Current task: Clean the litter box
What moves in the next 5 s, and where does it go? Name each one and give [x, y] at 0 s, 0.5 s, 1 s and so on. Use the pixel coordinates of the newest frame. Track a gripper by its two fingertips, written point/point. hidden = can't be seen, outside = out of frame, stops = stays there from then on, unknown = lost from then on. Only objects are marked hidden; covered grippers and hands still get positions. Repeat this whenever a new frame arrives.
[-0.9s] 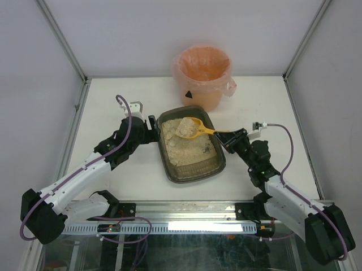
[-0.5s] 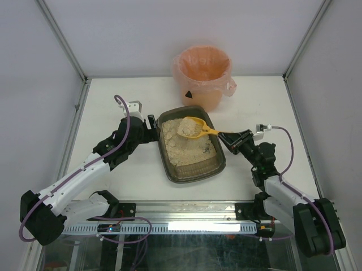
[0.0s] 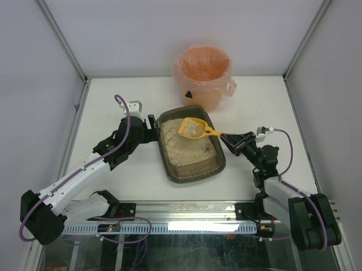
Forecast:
yellow slotted litter scoop: [203, 130] [204, 130] [203, 130] [202, 131] [202, 130] [203, 129] [204, 119] [210, 89] [221, 57] [230, 50] [235, 43]
small beige litter clump: [191, 129] [191, 131] [191, 132] [189, 134] [191, 132] [194, 127] [193, 116] [197, 87] [206, 57] [211, 55] [216, 49]
robot's right gripper: [221, 134]/[221, 135] [221, 134]/[220, 135] [220, 134]/[220, 135] [221, 133]/[221, 134] [221, 133]/[221, 134] [222, 131]/[222, 132] [223, 126]/[223, 128] [231, 86]/[231, 87] [235, 61]/[236, 62] [240, 55]/[243, 54] [242, 47]/[245, 45]

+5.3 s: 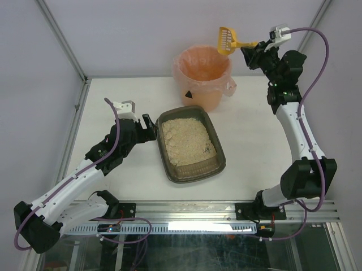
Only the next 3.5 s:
yellow slotted litter scoop: [236, 42] [227, 65] [210, 106] [199, 136] [200, 145] [201, 147] stops
robot's left gripper: [139, 129]/[157, 126] [140, 129]/[157, 127] [140, 129]/[158, 127] [141, 129]/[158, 127] [141, 129]/[158, 127] [140, 129]/[157, 126] [130, 125]/[151, 121] [122, 125]/[143, 119]
robot's right gripper: [244, 46]/[247, 46] [248, 65]/[250, 65] [218, 116]/[220, 116] [207, 139]/[210, 140] [215, 138]/[220, 140] [226, 137]/[233, 137] [237, 127]/[257, 128] [243, 128]/[265, 130]

